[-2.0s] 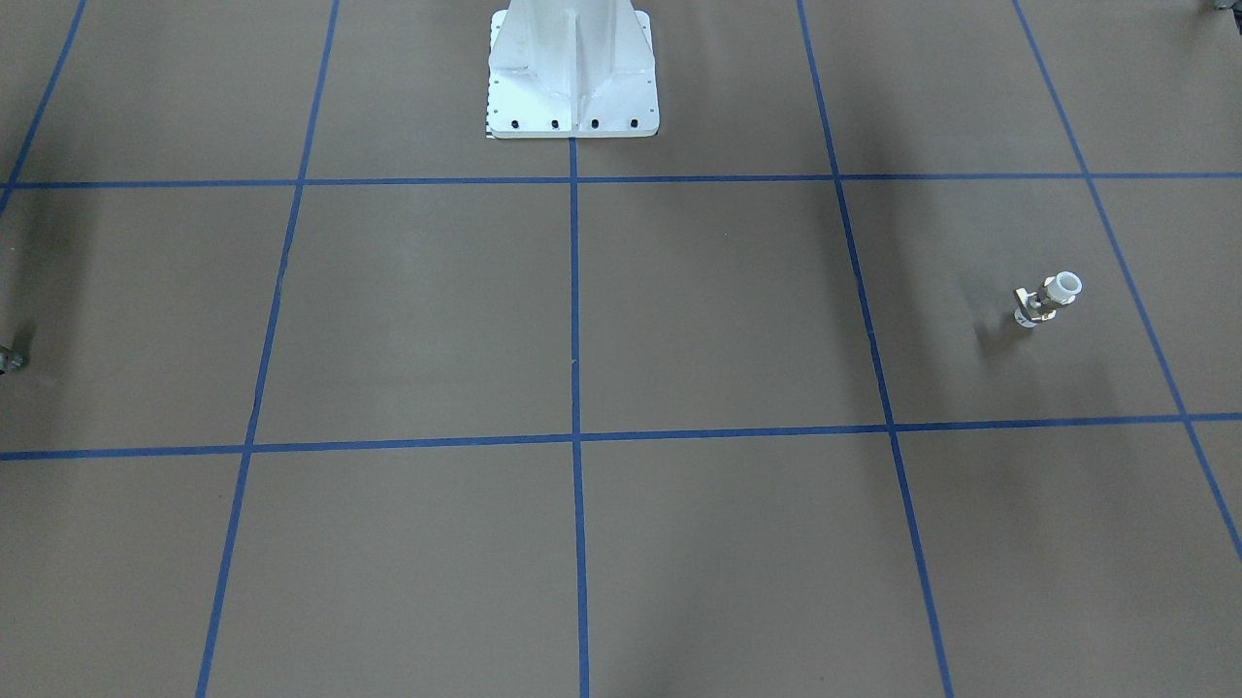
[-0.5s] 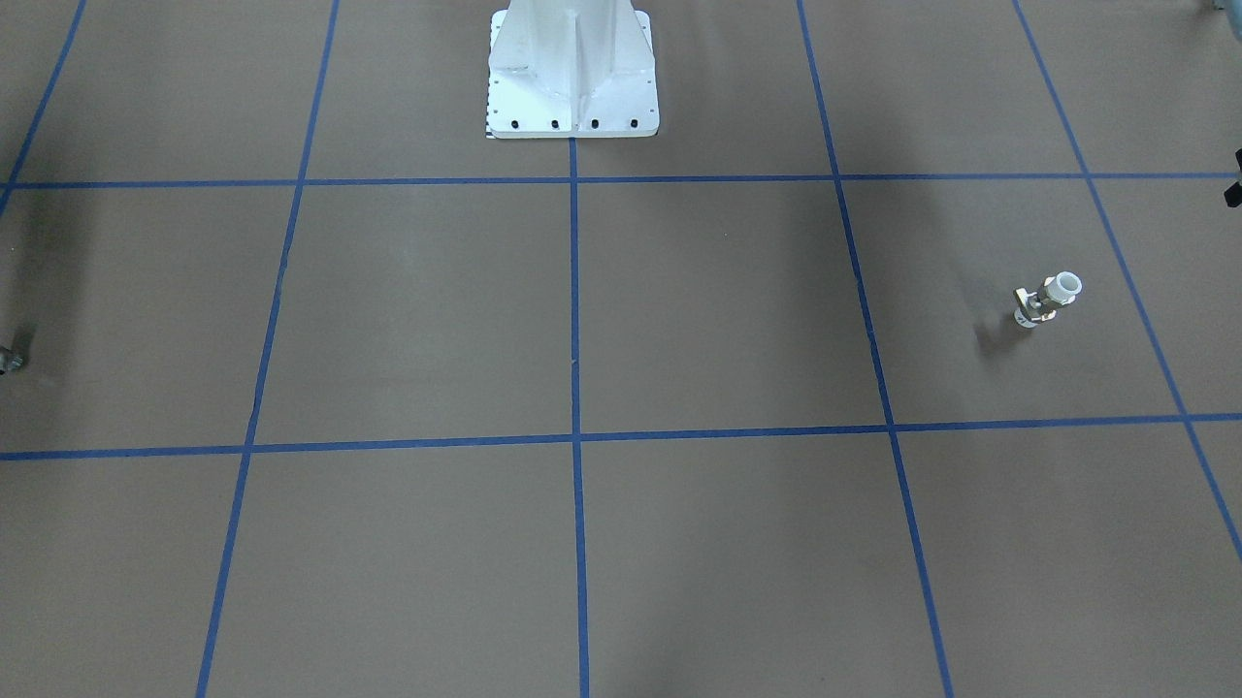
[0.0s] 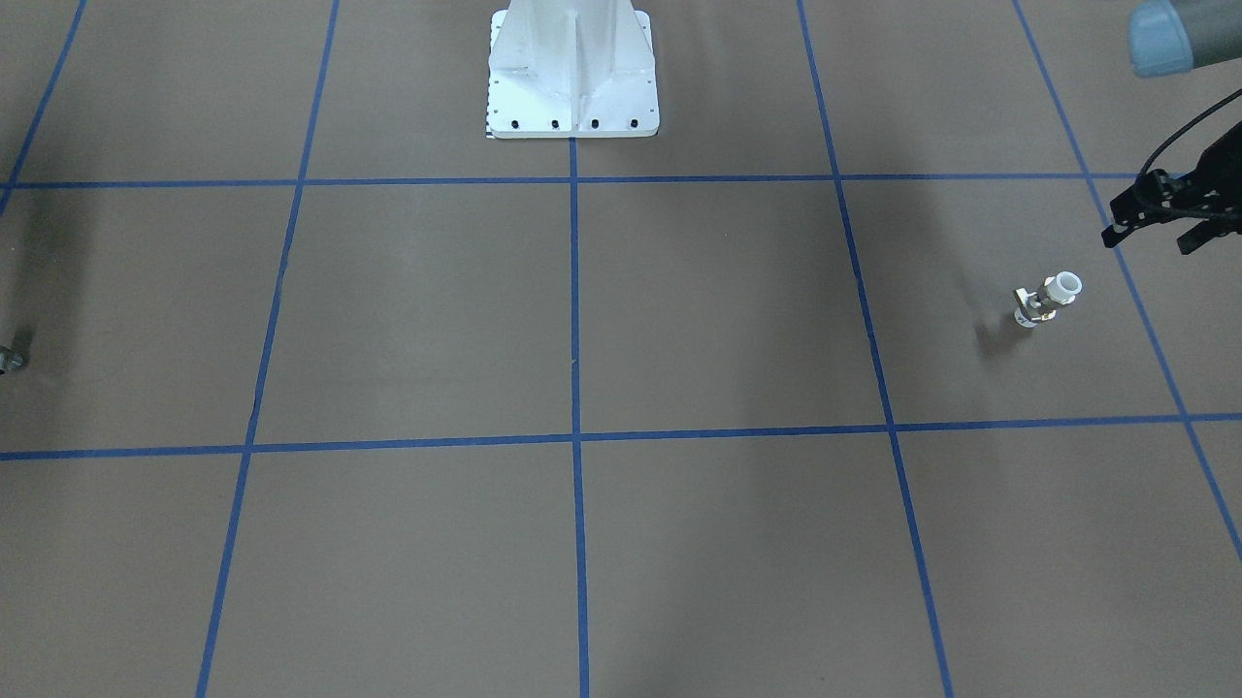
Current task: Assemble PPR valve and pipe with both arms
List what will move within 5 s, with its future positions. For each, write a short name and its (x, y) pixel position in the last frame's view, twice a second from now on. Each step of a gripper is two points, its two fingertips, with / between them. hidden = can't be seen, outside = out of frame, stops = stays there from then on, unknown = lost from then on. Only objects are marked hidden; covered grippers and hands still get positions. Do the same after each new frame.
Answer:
white PPR valve with metal body: (1046, 299) (1046, 299) (1046, 299) (1046, 299) (1046, 299) (1040, 298) (1032, 297) (922, 312) (783, 332) (644, 351) (604, 352)
robot's left gripper: (1179, 250)/(1109, 242) (1131, 266)/(1061, 262) (1118, 286)/(1052, 281) (1094, 290)/(1029, 286) (1091, 295)/(1029, 292) (1081, 299)/(1035, 296) (1061, 296)/(1030, 294) (968, 294)/(932, 294) (738, 311)/(702, 314) (641, 351)/(605, 353) (605, 342)/(570, 343)

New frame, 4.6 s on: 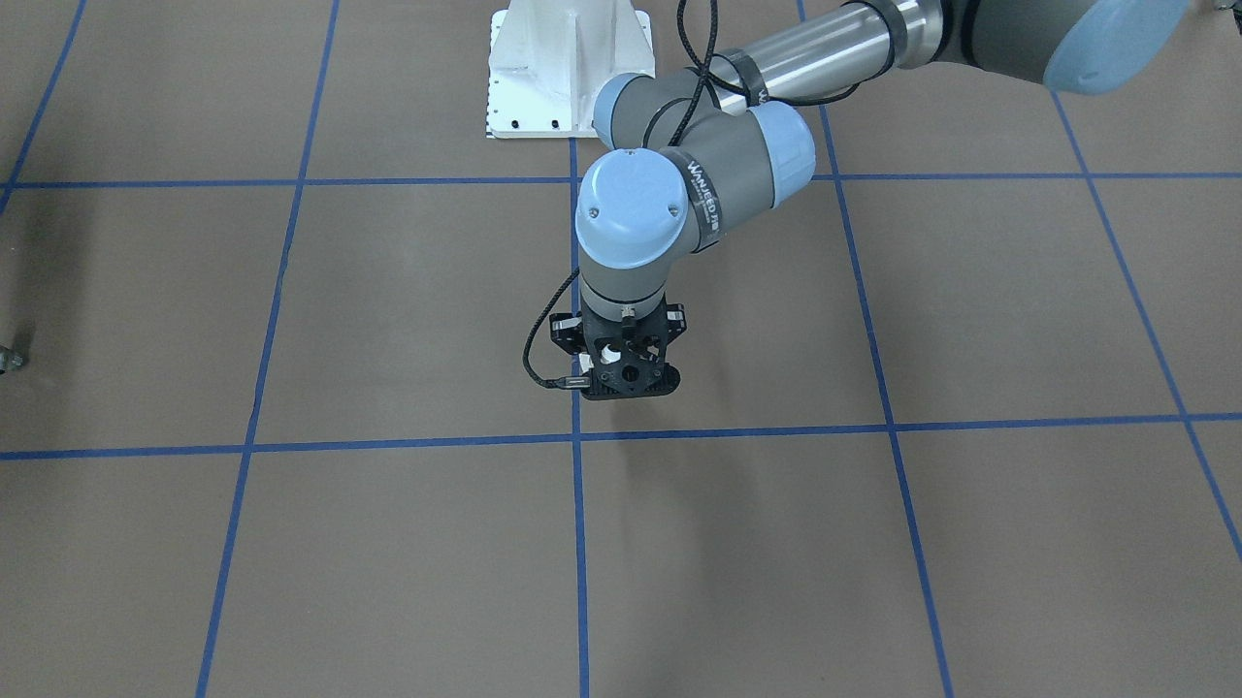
white PPR valve with metal body: (617, 355) (600, 351) (584, 347) (573, 344) stops
robot's left gripper: (632, 352)/(597, 354) (601, 342)/(567, 342) (595, 342)/(561, 341) (601, 339)/(545, 337) (606, 338)/(532, 335) (731, 321)/(651, 314) (863, 336)/(782, 324) (880, 341)/(799, 327) stops
robot's right gripper: outside outside outside outside outside outside outside outside (18, 333)/outside (21, 338)/outside (18, 345)/outside

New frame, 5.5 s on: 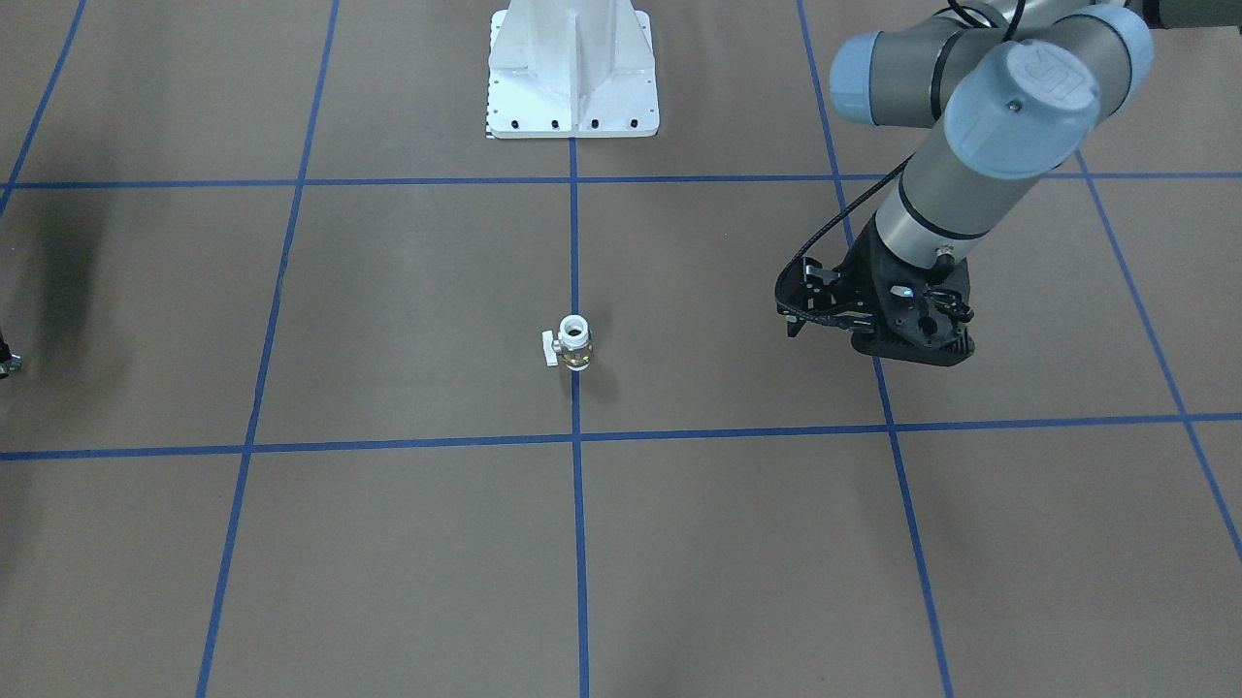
small metal pipe fitting: (8, 363) (18, 380) (27, 398) (251, 365) (469, 331) (517, 328) (563, 325) (568, 320) stops
robot's left gripper: (876, 342)/(795, 328) (896, 343)/(815, 327) (1063, 370)/(978, 345) outside/(1160, 356) outside/(1193, 359) stops
robot's right gripper: (10, 355)/outside outside outside (266, 366)/(237, 366) (498, 337)/(471, 334) (557, 342)/(532, 338) (571, 336)/(547, 333) (579, 331)/(554, 328) (588, 337)/(564, 334) stops

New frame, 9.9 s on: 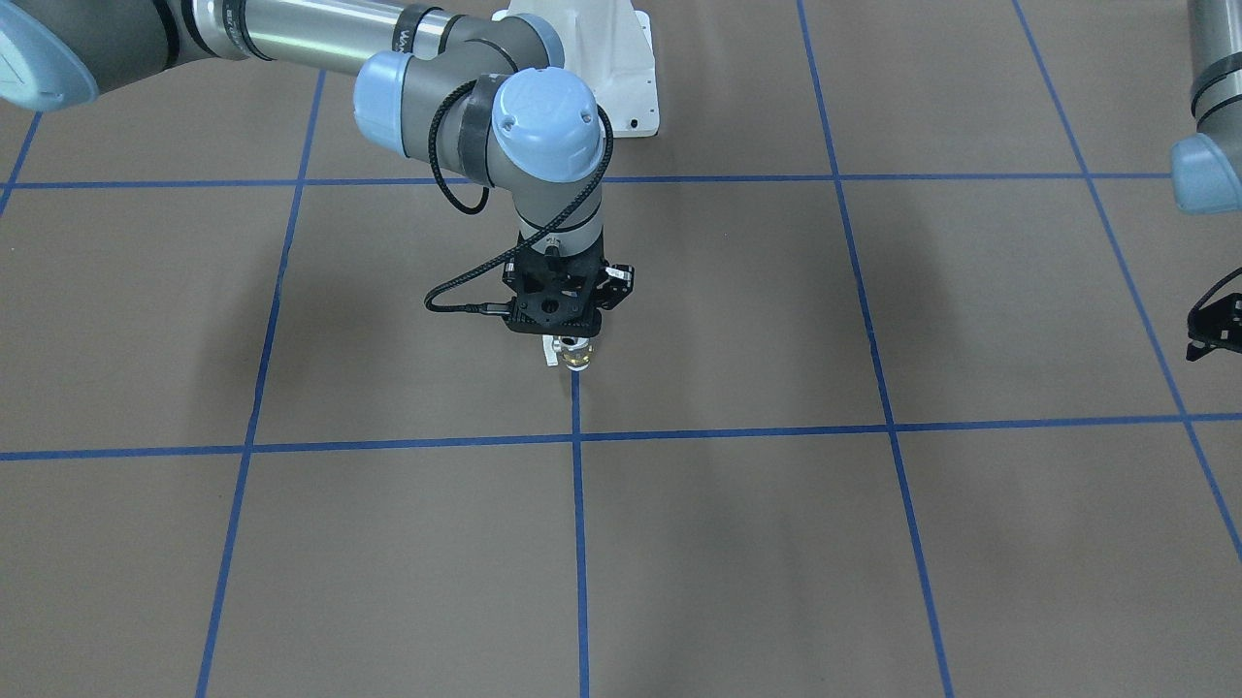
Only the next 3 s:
robot's left gripper: outside/(1194, 355) outside/(1194, 355) outside/(1195, 354) outside/(1212, 353) outside outside outside
robot's right gripper: (593, 327)/(566, 325) (604, 324)/(561, 321) (610, 318)/(528, 313) (417, 314)/(321, 315) (104, 339)/outside outside outside

